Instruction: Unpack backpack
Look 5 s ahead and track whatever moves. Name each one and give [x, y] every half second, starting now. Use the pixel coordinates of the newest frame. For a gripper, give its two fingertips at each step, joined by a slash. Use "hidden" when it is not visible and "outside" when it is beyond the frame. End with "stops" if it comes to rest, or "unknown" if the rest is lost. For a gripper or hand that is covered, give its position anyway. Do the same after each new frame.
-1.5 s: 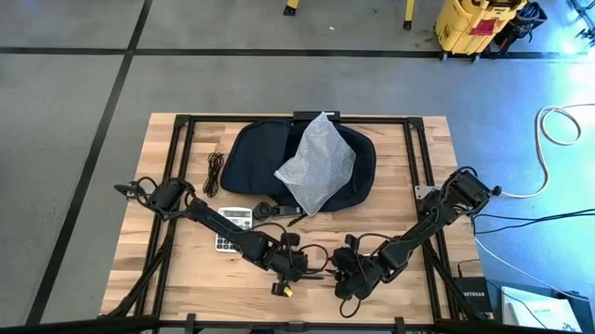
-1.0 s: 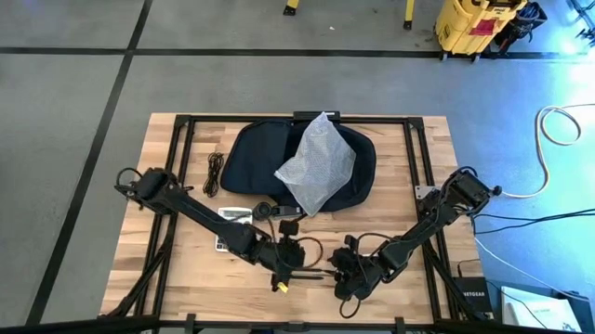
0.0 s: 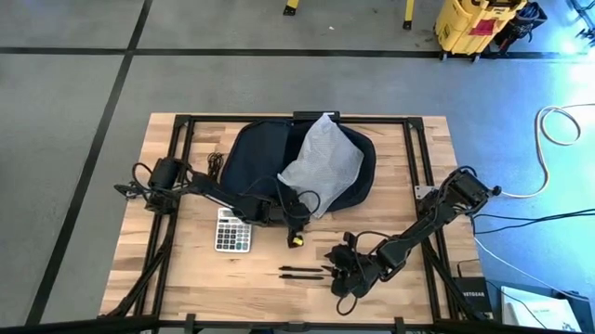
white calculator: [233, 229] [233, 229] [233, 229] [233, 229] [233, 230] [226, 230] [216, 229] stops
robot's left gripper: [309, 218]/[309, 222] [309, 210]/[310, 214] [309, 211]/[310, 215] [310, 213]/[311, 217] [309, 216]/[310, 220] [308, 215]/[310, 219] [305, 214]/[307, 218] [306, 222]/[306, 223] [303, 236]/[303, 237] [304, 261]/[304, 262] [307, 254]/[307, 255]

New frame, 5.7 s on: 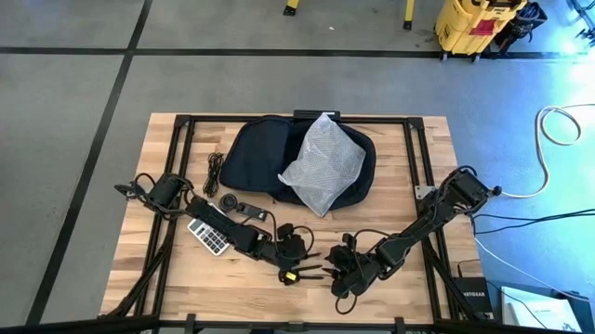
robot's left gripper: [307, 256]/[307, 257] [305, 255]/[306, 257] [304, 252]/[305, 259] [308, 252]/[309, 260] [301, 243]/[302, 250] [301, 253]/[302, 261] stops

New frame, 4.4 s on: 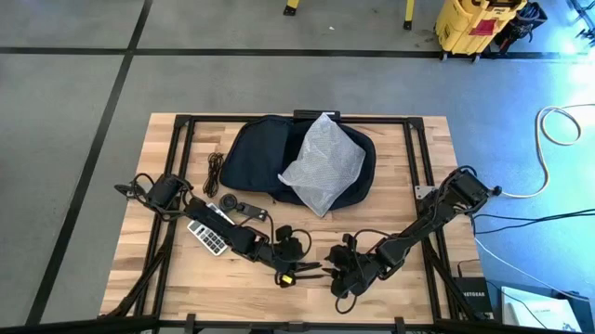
robot's left gripper: [304, 256]/[304, 263] [304, 257]/[304, 265] [303, 261]/[303, 268] [307, 253]/[308, 261] [299, 240]/[301, 248] [266, 229]/[268, 236] [232, 233]/[235, 240] [218, 256]/[219, 263] [200, 262]/[203, 267] [199, 257]/[203, 261] [200, 247]/[205, 250]
robot's right gripper: [322, 269]/[325, 261] [322, 269]/[325, 261] [322, 269]/[324, 261] [319, 268]/[321, 260] [319, 259]/[322, 250] [315, 253]/[319, 245] [309, 251]/[312, 243] [296, 254]/[298, 245] [259, 242]/[259, 237] [245, 226]/[245, 225] [242, 220]/[242, 220]

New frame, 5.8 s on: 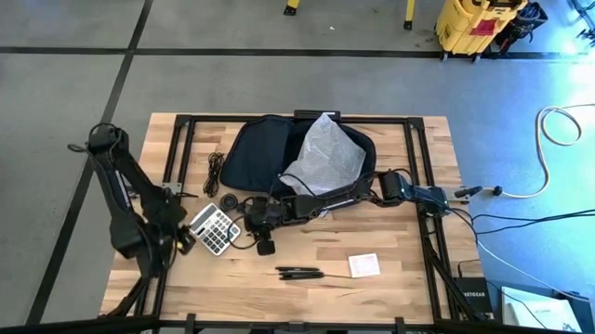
white calculator: [214, 229] [214, 229] [214, 229] [217, 233] [224, 244] [228, 254] [230, 258] [230, 258] [232, 257] stops
robot's left gripper: [185, 217]/[192, 224] [189, 210]/[201, 220] [203, 204]/[216, 214] [205, 206]/[216, 217] [222, 220]/[231, 230] [237, 229]/[244, 239] [226, 243]/[227, 259] [212, 271]/[208, 290] [212, 272]/[211, 290] [217, 268]/[216, 286] [217, 268]/[216, 286]
robot's right gripper: [246, 235]/[246, 227] [248, 243]/[247, 231] [252, 251]/[250, 239] [254, 259]/[252, 247] [263, 258]/[261, 247] [256, 264]/[255, 258] [245, 256]/[245, 256] [243, 258]/[243, 258] [243, 246]/[243, 246] stops

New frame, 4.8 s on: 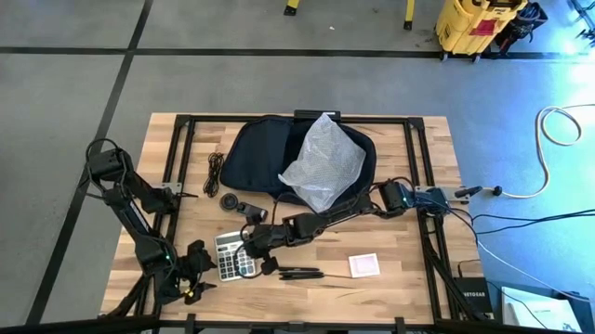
robot's left gripper: [217, 268]/[216, 286] [217, 269]/[216, 286] [216, 269]/[216, 286] [216, 269]/[216, 287] [213, 279]/[212, 297] [213, 275]/[212, 292] [217, 274]/[217, 291] [219, 290]/[216, 308] [252, 265]/[251, 284] [293, 210]/[292, 226] [292, 192]/[291, 208]
robot's right gripper: [242, 247]/[242, 247] [246, 246]/[246, 246] [243, 246]/[243, 246] [248, 253]/[248, 253] [262, 260]/[262, 260] [257, 255]/[257, 255] [253, 278]/[253, 278] [267, 258]/[267, 258] [289, 250]/[289, 250] [335, 210]/[337, 206] [343, 202]/[356, 191]

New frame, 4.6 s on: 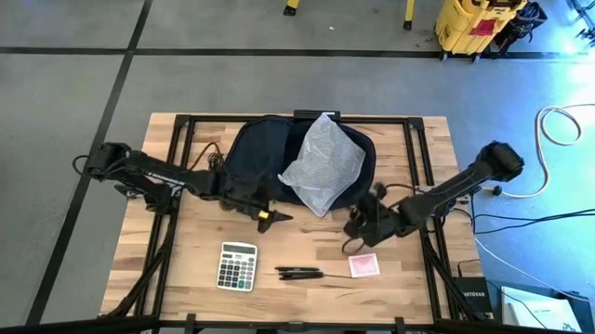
bubble wrap pouch: [324, 165] [323, 167] [323, 169] [323, 171] [325, 174] [327, 176] [329, 180] [331, 190] [334, 209] [328, 217] [319, 221]
robot's left gripper: [293, 203]/[292, 220] [292, 192]/[292, 208] [292, 196]/[290, 212] [291, 200]/[289, 216] [291, 201]/[289, 218] [289, 201]/[286, 218] [268, 176]/[262, 194] [279, 184]/[273, 203] [313, 165]/[308, 182] [313, 166]/[306, 173] [317, 184]/[308, 189]
robot's right gripper: [344, 205]/[349, 198] [347, 198]/[361, 189] [346, 192]/[354, 185] [344, 187]/[352, 182] [338, 181]/[340, 179] [322, 186]/[322, 186] [334, 181]/[334, 181] [341, 198]/[341, 198] [340, 223]/[340, 223] [335, 234]/[335, 234] [318, 239]/[318, 239]

